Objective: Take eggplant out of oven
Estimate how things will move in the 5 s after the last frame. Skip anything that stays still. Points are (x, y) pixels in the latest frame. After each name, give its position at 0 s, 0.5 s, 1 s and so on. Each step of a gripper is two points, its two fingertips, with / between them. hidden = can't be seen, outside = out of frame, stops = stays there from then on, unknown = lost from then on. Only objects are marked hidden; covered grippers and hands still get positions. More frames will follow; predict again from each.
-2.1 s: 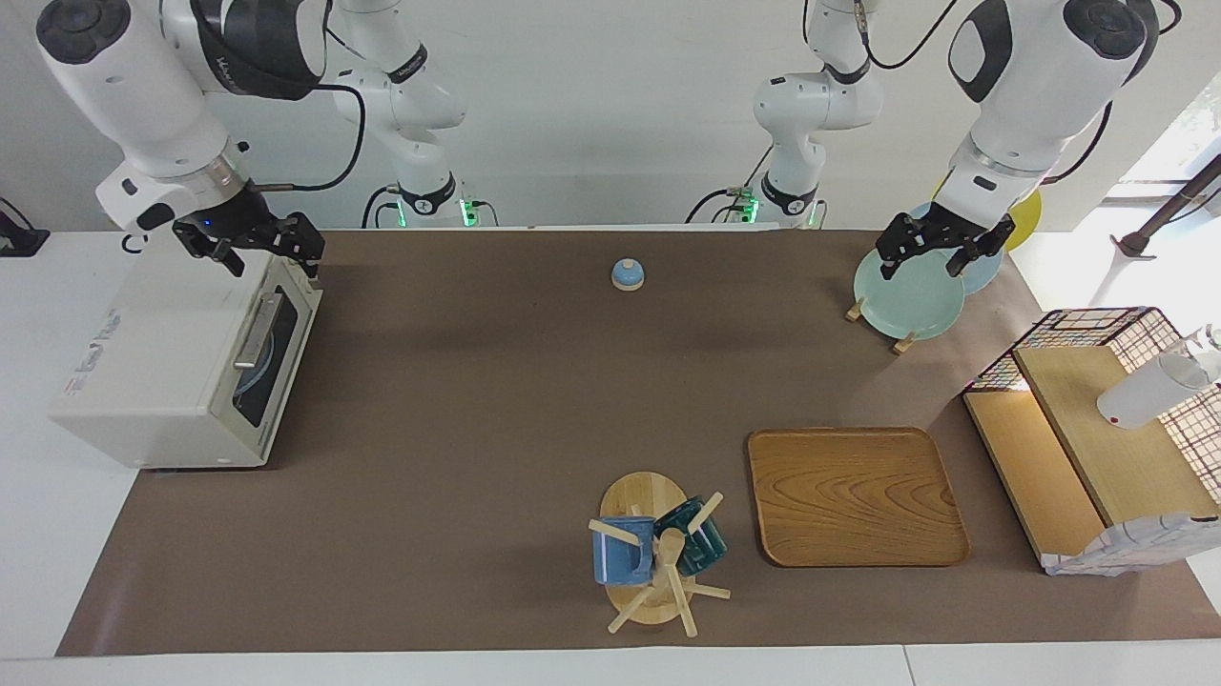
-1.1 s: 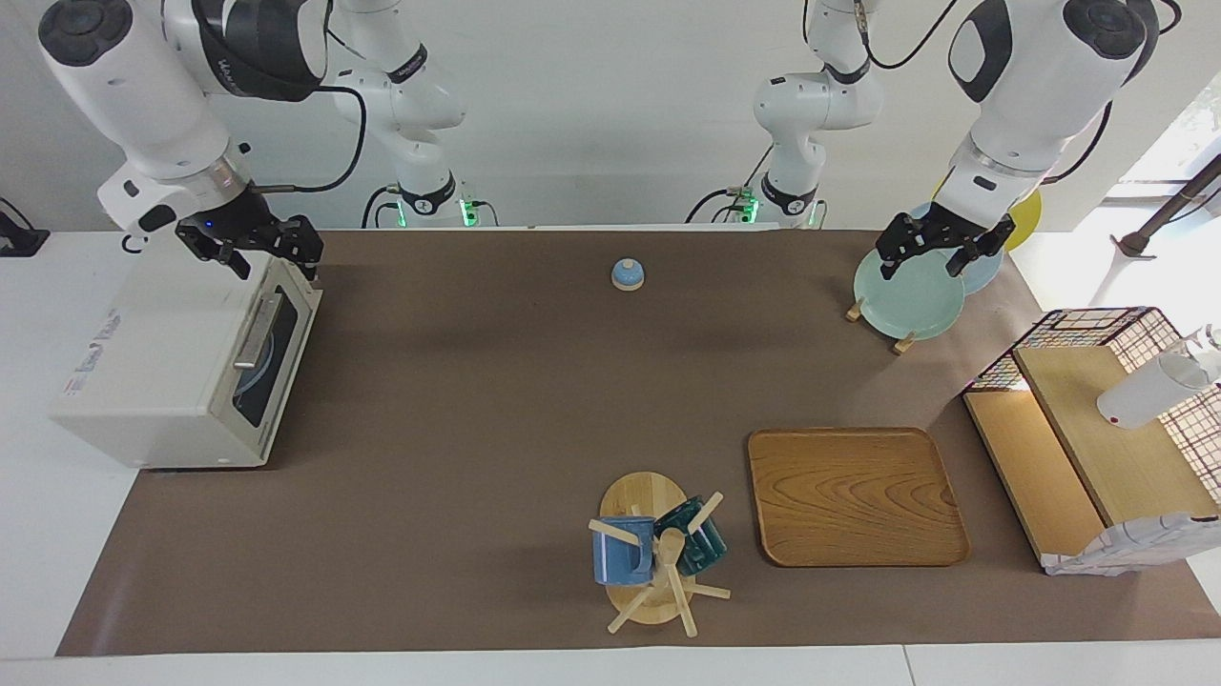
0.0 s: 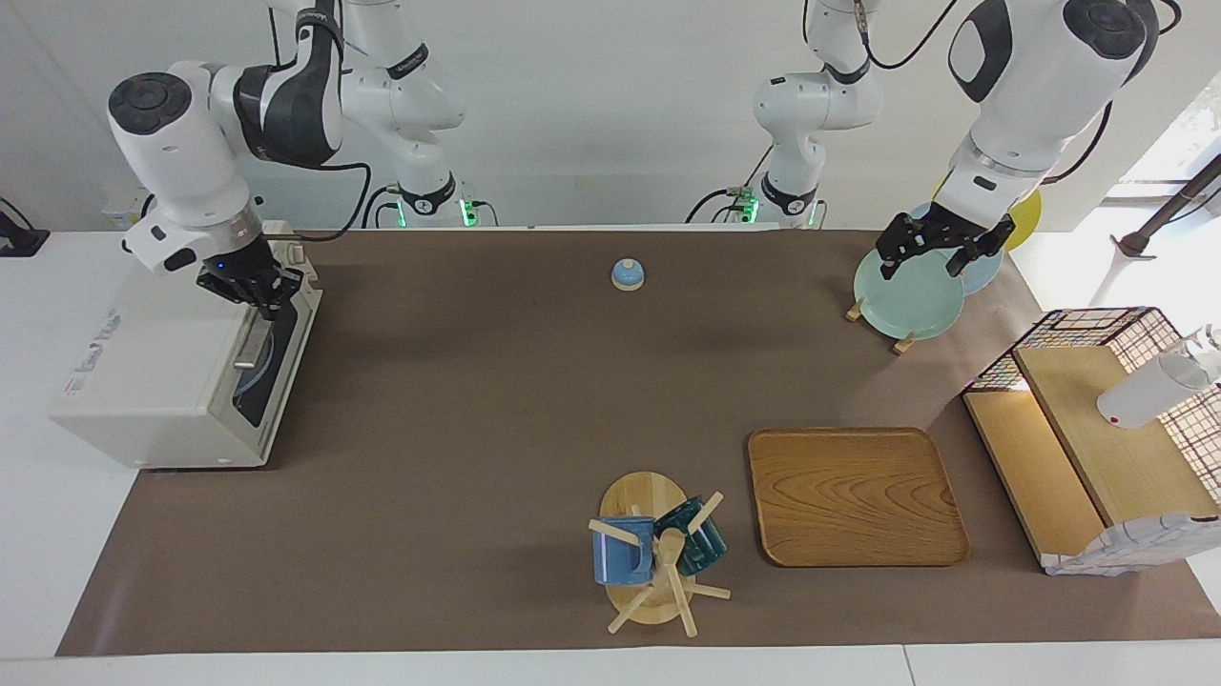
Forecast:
oven door with glass window: (267, 360) (267, 360) (269, 360) (293, 360) (325, 374) (331, 380) stops
light blue plate: (227, 356) (227, 356) (228, 356) (237, 356) (255, 356) (263, 357) (268, 359) stops
robot's right gripper: (270, 315)/(270, 315) (259, 320)/(260, 320) (257, 321)/(257, 321) (315, 333)/(315, 333) (378, 374)/(378, 374) (382, 377)/(382, 377) (387, 376)/(388, 376) (405, 371)/(406, 371) (373, 356)/(401, 355) (310, 350)/(347, 350) (317, 358)/(342, 358)

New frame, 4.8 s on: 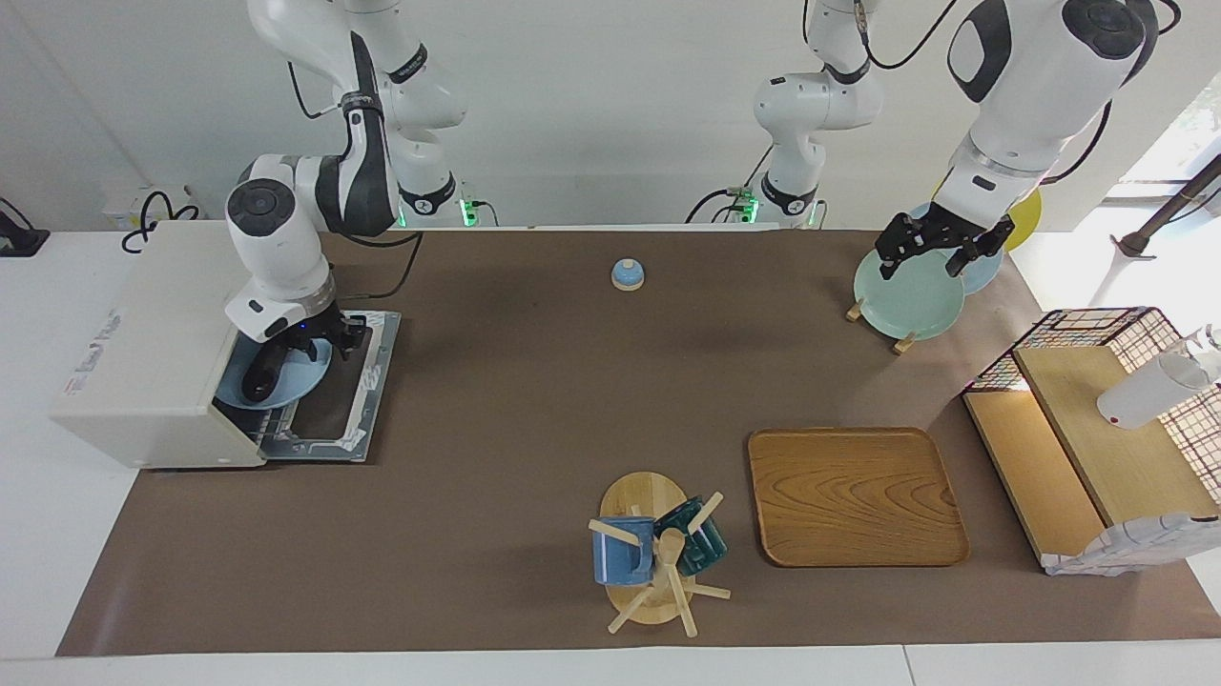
light blue plate: (273, 360) (276, 362) (393, 344) (533, 329) (612, 344) (631, 355) stops
dark purple eggplant: (271, 360) (276, 360) (388, 342) (512, 325) (589, 337) (637, 354) (616, 350) stops
robot's left gripper: (889, 274)/(951, 271) (889, 274)/(951, 271) (889, 274)/(951, 271) (891, 274)/(952, 271) (892, 276)/(953, 272) (893, 278)/(955, 274) (871, 284)/(934, 282) (734, 302)/(793, 308) (635, 336)/(687, 349) (613, 348)/(660, 367) (600, 342)/(645, 362)
robot's right gripper: (313, 357)/(344, 357) (331, 356)/(332, 356) (437, 334)/(438, 334) (588, 318)/(590, 318) (668, 335)/(669, 335) (678, 343)/(693, 341) (584, 346)/(590, 345) (439, 359)/(443, 359) (393, 376)/(393, 376) stops

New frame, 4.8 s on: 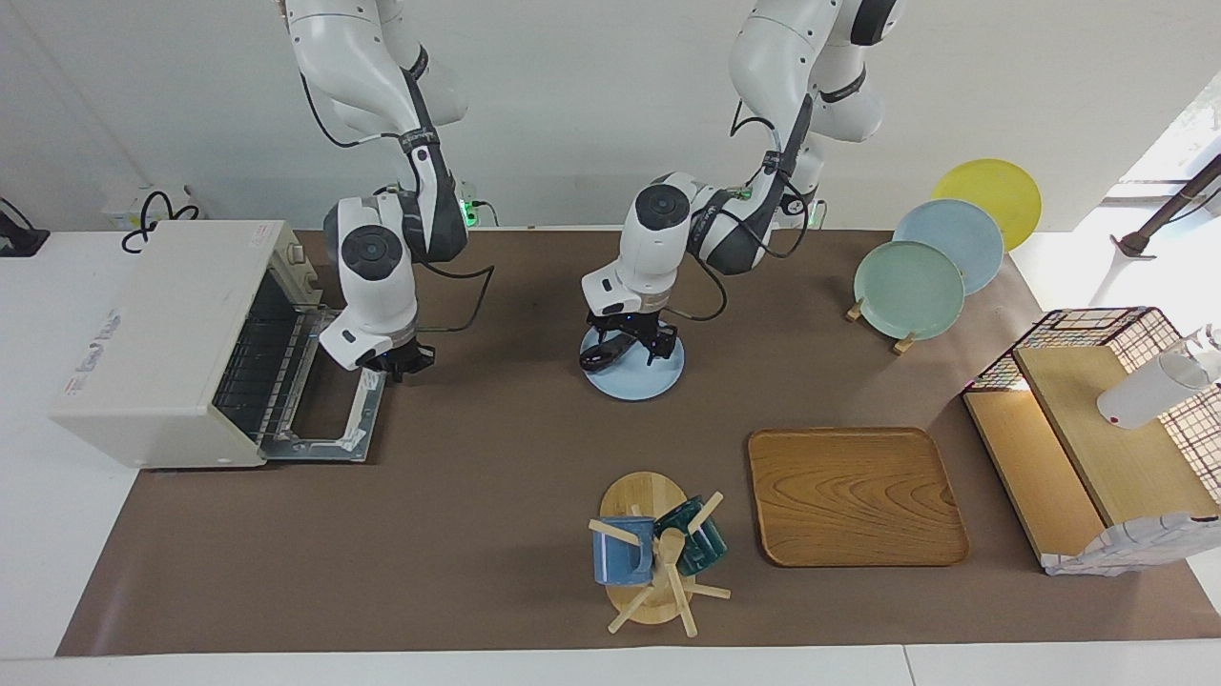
oven door with glass window: (334, 385) (334, 385) (319, 372) (289, 363) (268, 360) stops
dark purple eggplant: (614, 345) (614, 345) (614, 346) (614, 350) (628, 361) (684, 380) (771, 408) (825, 437) (845, 463) (845, 476) (845, 477)
robot's left gripper: (603, 344)/(647, 364) (594, 338)/(637, 359) (594, 342)/(633, 362) (605, 351)/(624, 360) (617, 359)/(635, 367) (678, 381)/(699, 387) (765, 410)/(787, 412) (832, 439)/(853, 438) (834, 467)/(855, 465) (837, 478)/(857, 476) (840, 479)/(864, 478)
robot's right gripper: (396, 379)/(397, 379) (390, 381)/(390, 381) (374, 364)/(375, 364) (288, 329)/(289, 329) (262, 302)/(286, 302) (273, 255)/(315, 254) (255, 261)/(323, 258) (245, 271)/(316, 267) stops

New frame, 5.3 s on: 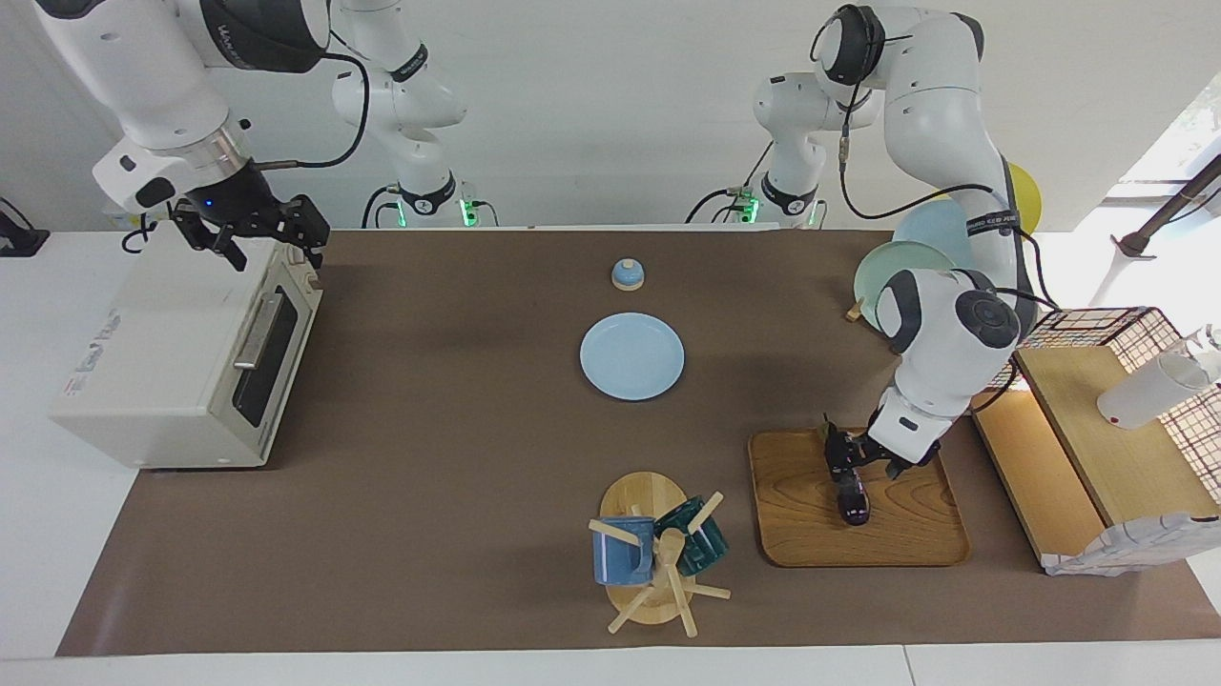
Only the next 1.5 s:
robot's left gripper: (840, 479)/(888, 476) (871, 437)/(929, 433) (902, 354)/(964, 349) (902, 258)/(965, 253)

